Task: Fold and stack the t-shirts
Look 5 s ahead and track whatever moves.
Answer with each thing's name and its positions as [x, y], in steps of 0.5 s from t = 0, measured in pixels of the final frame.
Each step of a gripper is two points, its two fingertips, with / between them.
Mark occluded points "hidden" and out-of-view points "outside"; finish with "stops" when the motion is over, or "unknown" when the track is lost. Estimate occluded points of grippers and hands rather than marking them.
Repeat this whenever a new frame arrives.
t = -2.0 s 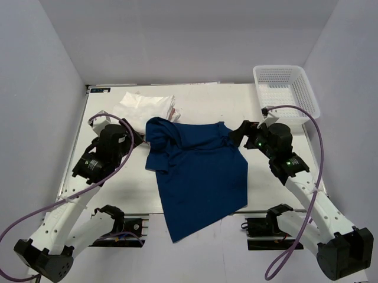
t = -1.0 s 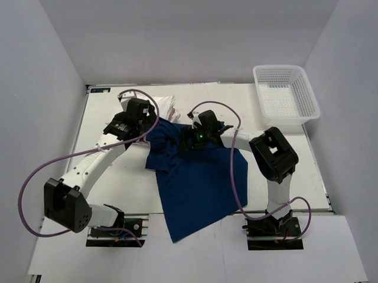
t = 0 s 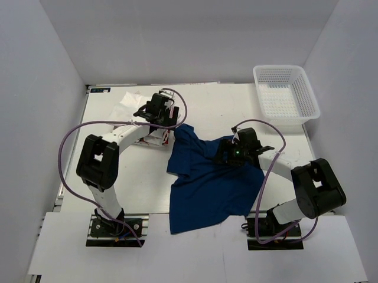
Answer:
stack of folded white and red t-shirts: [144, 117] [138, 115] [124, 107] [117, 102] [116, 100] [116, 99] [114, 96] [110, 92] stops
robot's left gripper: [155, 121]/[172, 125] [150, 120]/[167, 123] [134, 109]/[149, 112] [127, 99]/[144, 99] [112, 112]/[127, 101] [120, 133]/[130, 124] [117, 121]/[125, 115] [108, 116]/[116, 112] [104, 118]/[118, 110] [138, 134]/[153, 126] [158, 167]/[175, 163]
robot's right gripper: [212, 161]/[227, 163] [211, 160]/[225, 162] [211, 158]/[225, 160] [211, 158]/[225, 160] [211, 159]/[225, 161] [211, 159]/[226, 161] [211, 158]/[225, 159] [211, 155]/[225, 157] [211, 153]/[225, 155] [217, 154]/[233, 157] [239, 150]/[257, 156]

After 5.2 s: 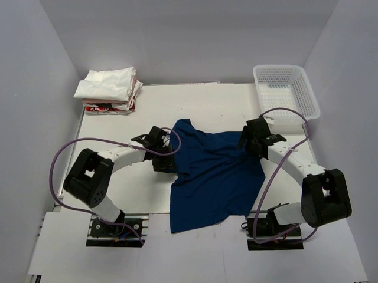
dark blue t-shirt: [212, 175] [212, 173] [209, 154] [199, 134] [191, 133] [209, 153] [217, 165] [217, 165] [213, 160] [206, 153] [206, 153]
robot's left gripper: [168, 171]/[176, 170] [161, 161]/[161, 161] [152, 124]/[152, 124] [73, 92]/[73, 92] [27, 99]/[27, 99] [128, 105]/[128, 105] [122, 131]/[140, 122] [146, 136]/[163, 132] [139, 166]/[156, 159] [149, 181]/[166, 175] [177, 134]/[194, 139]
robot's right gripper: [242, 147]/[260, 152] [242, 136]/[259, 139] [254, 127]/[254, 127] [301, 91]/[301, 91] [341, 88]/[341, 88] [247, 87]/[247, 87] [219, 112]/[236, 112] [226, 156]/[243, 157] [220, 144]/[236, 146] [212, 126]/[228, 126] [217, 166]/[231, 168]

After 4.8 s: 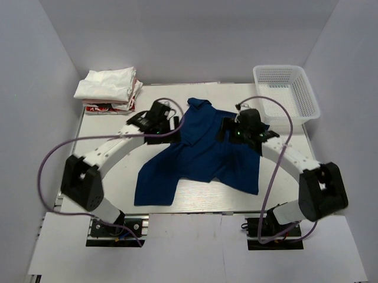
dark blue t-shirt: [206, 153] [206, 153] [207, 153] [207, 153] [205, 151] [204, 147] [204, 145] [204, 144] [203, 143] [201, 142] [200, 142]
robot's left gripper: [161, 143]/[180, 141] [186, 129]/[199, 139] [186, 136]/[195, 146] [188, 139]/[188, 139] [170, 110]/[170, 110] [144, 110]/[146, 111] [140, 104]/[157, 102] [175, 111]/[189, 111] [170, 106]/[184, 102] [150, 104]/[163, 95] [143, 115]/[159, 107]
robot's right gripper: [216, 137]/[232, 138] [219, 171]/[234, 173] [227, 171]/[243, 176] [229, 171]/[245, 176] [235, 171]/[251, 177] [237, 171]/[254, 176] [233, 157]/[250, 160] [225, 134]/[240, 138] [221, 136]/[236, 140] [222, 138]/[238, 141] [230, 136]/[247, 140]

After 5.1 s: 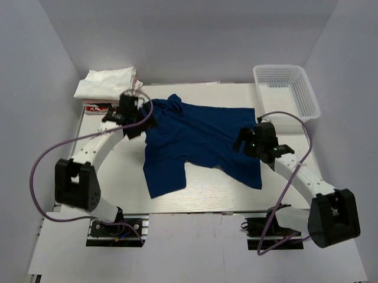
dark blue t-shirt: [200, 142] [200, 142] [200, 141] [199, 135] [196, 120] [188, 122] [185, 149] [193, 175] [193, 173] [193, 172] [187, 150]
robot's left gripper: [142, 135]/[158, 126] [147, 198]/[163, 189] [157, 194]/[157, 194] [156, 158]/[156, 158] [128, 90]/[128, 90] [36, 48]/[36, 48] [81, 17]/[81, 17] [144, 112]/[159, 111] [142, 110]/[160, 107] [151, 136]/[168, 134] [153, 105]/[168, 103]
robot's right gripper: [234, 147]/[250, 152] [246, 174]/[262, 183] [248, 180]/[263, 189] [252, 172]/[252, 172] [280, 113]/[280, 113] [344, 90]/[344, 90] [297, 86]/[297, 86] [236, 127]/[252, 131] [229, 130]/[246, 132] [224, 141]/[240, 143] [220, 120]/[235, 121]

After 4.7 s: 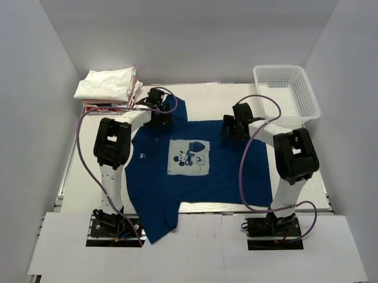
dark blue t-shirt: [191, 165] [185, 141] [185, 141] [185, 141] [185, 141] [186, 141] [188, 143] [189, 141] [190, 134] [190, 127] [191, 124]
robot's left gripper: [152, 127]/[169, 124] [152, 105]/[167, 104] [146, 116]/[163, 112] [138, 189]/[154, 178] [136, 203]/[146, 194] [145, 200]/[145, 200] [150, 207]/[150, 207] [157, 191]/[157, 191] [164, 143]/[164, 143] [159, 111]/[159, 111] [145, 106]/[162, 100]
robot's right gripper: [223, 136]/[239, 138] [220, 116]/[236, 116] [227, 124]/[244, 125] [228, 140]/[244, 143] [232, 141]/[249, 145] [243, 168]/[260, 175] [254, 175]/[256, 177] [255, 175]/[255, 175] [251, 151]/[251, 151] [257, 131]/[257, 131] [249, 126]/[264, 134]

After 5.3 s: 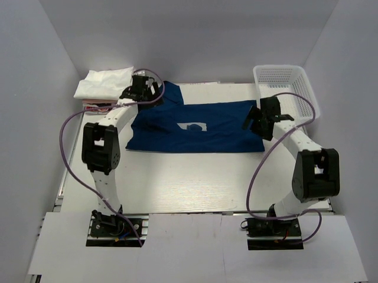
dark blue t-shirt: [191, 124] [191, 136] [192, 148] [193, 155] stops
robot's left gripper: [144, 107]/[161, 102] [144, 137]/[160, 130] [142, 157]/[157, 149] [148, 146]/[163, 139] [157, 147]/[172, 144] [159, 139]/[172, 137] [165, 144]/[169, 144] [170, 141]/[170, 141] [180, 140]/[180, 140] [171, 131]/[186, 136] [153, 148]/[172, 150]
robot's right gripper: [243, 129]/[259, 136] [228, 141]/[244, 146] [232, 155]/[248, 160] [230, 168]/[248, 171] [237, 164]/[255, 168] [237, 167]/[255, 171] stops

